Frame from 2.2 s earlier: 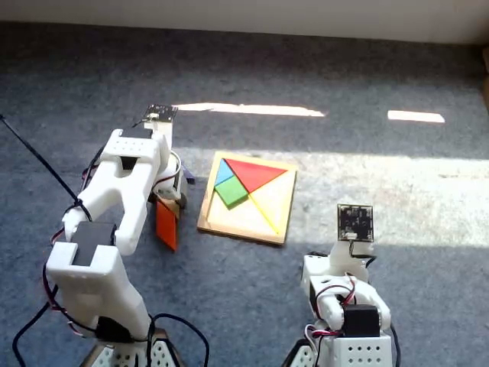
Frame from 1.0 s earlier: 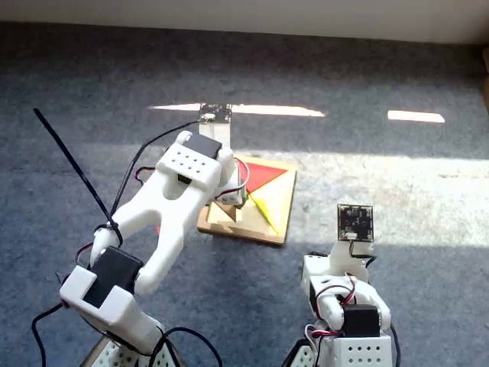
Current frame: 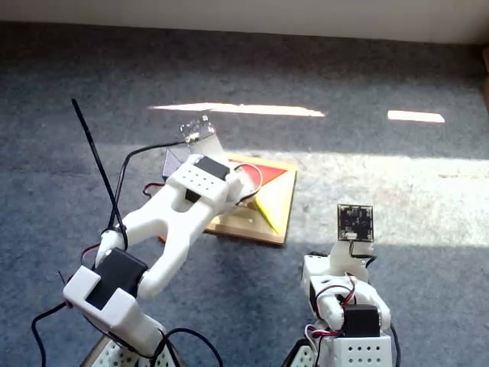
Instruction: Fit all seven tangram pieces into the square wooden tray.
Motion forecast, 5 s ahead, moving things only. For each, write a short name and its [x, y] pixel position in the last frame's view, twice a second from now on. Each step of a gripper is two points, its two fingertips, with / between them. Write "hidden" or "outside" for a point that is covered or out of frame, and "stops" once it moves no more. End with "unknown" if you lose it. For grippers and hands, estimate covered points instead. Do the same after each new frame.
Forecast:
left gripper: [231, 207]/[254, 199] [232, 210]/[254, 200] [231, 211]/[253, 202] [234, 211]/[255, 203] [241, 213]/[261, 208] [211, 199]/[229, 190] [180, 184]/[198, 173] [170, 205]/[192, 200] [160, 226]/[186, 228] [157, 228]/[183, 231] [154, 227]/[184, 236]

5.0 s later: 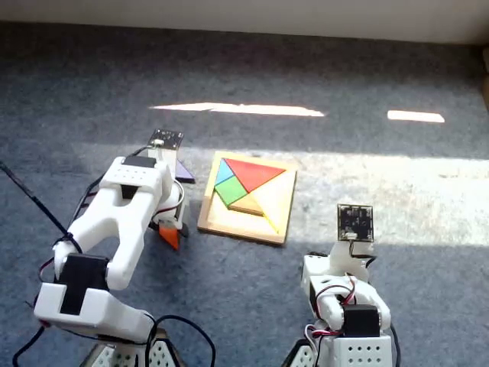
orange parallelogram: [168, 226] [176, 220] [185, 213] [179, 217] [173, 224] [174, 230] [174, 229] [179, 224] [188, 216] [217, 218] [239, 219]
left gripper: [154, 227]/[184, 236] [165, 219]/[190, 230] [176, 211]/[196, 224] [171, 213]/[189, 227] [165, 219]/[184, 234] [166, 224]/[185, 239] [167, 223]/[186, 238] [173, 216]/[190, 232] [182, 210]/[197, 226] [210, 211]/[224, 227] [232, 211]/[245, 227]
right gripper: [312, 254]/[318, 253] [312, 254]/[318, 253] [312, 254]/[318, 253] [312, 254]/[318, 253] [312, 254]/[318, 253] [312, 254]/[318, 253] [312, 254]/[318, 253] [312, 254]/[318, 253] [312, 254]/[318, 253] [312, 254]/[318, 253] [320, 249]/[326, 248]

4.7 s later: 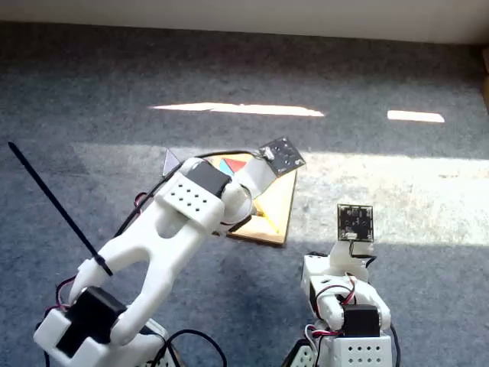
orange parallelogram: [232, 219] [244, 220] [250, 225] [248, 224] [244, 220] [243, 219] [244, 220] [246, 221] [247, 222] stops
left gripper: [225, 213]/[238, 229] [237, 211]/[250, 227] [245, 217]/[256, 233] [243, 214]/[256, 232] [237, 207]/[251, 223] [236, 205]/[250, 220] [240, 209]/[254, 224] [245, 213]/[258, 228] [237, 216]/[251, 231] [225, 220]/[238, 234] [238, 221]/[251, 236]
right gripper: [312, 254]/[318, 253] [327, 245]/[332, 244] stops

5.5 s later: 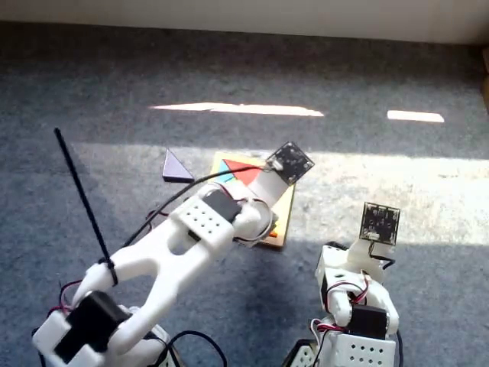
purple triangle: [175, 170] [175, 170] [175, 170] [175, 170] [175, 170] [175, 170] [176, 170] [180, 170] [176, 177] [199, 207] [209, 212]
left gripper: [250, 222]/[264, 237] [168, 169]/[192, 169] [145, 167]/[184, 160] [149, 177]/[188, 171] [158, 180]/[194, 178] [158, 179]/[195, 177] [160, 176]/[197, 172] [167, 176]/[192, 171] [164, 182]/[189, 181] [187, 208]/[212, 213] [192, 211]/[223, 214]

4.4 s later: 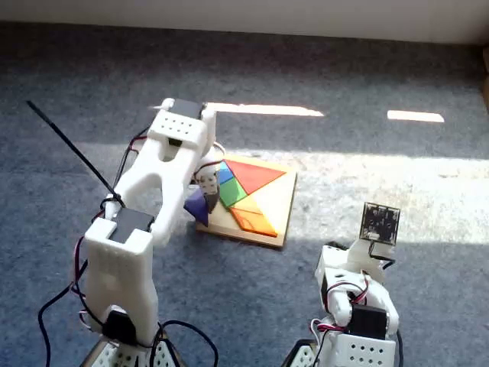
purple triangle: [197, 206] [207, 211] [216, 216] stops
left gripper: [186, 207]/[210, 213] [191, 210]/[221, 214] [196, 214]/[231, 215] [197, 215]/[235, 213] [199, 206]/[222, 206] [163, 180]/[170, 177] [122, 171]/[128, 168] [106, 167]/[112, 164] stops
right gripper: [328, 244]/[333, 243] [328, 244]/[333, 243] [328, 244]/[333, 243] [328, 244]/[333, 243] [328, 244]/[333, 243] [328, 244]/[333, 243] [296, 224]/[301, 223] [248, 213]/[253, 211] [206, 225]/[211, 222] [213, 222]/[218, 219] [221, 207]/[226, 204]

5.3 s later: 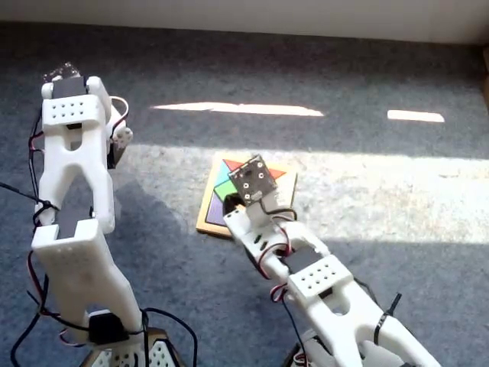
left gripper: [109, 169]/[115, 166] [114, 172]/[122, 169] [132, 167]/[148, 161] [133, 162]/[151, 158] [133, 159]/[150, 158] [136, 161]/[155, 160] [138, 168]/[158, 168] [136, 199]/[155, 201] [134, 229]/[151, 233] [136, 242]/[152, 246] [137, 254]/[153, 259]
right gripper: [225, 197]/[231, 195] [240, 196]/[245, 194] [242, 198]/[248, 195] [252, 191]/[257, 189] [262, 181]/[267, 179] [269, 170]/[274, 169] [278, 169]/[284, 168] [298, 207]/[303, 206] [318, 245]/[323, 243] [319, 250]/[324, 249] [320, 256]/[325, 255]

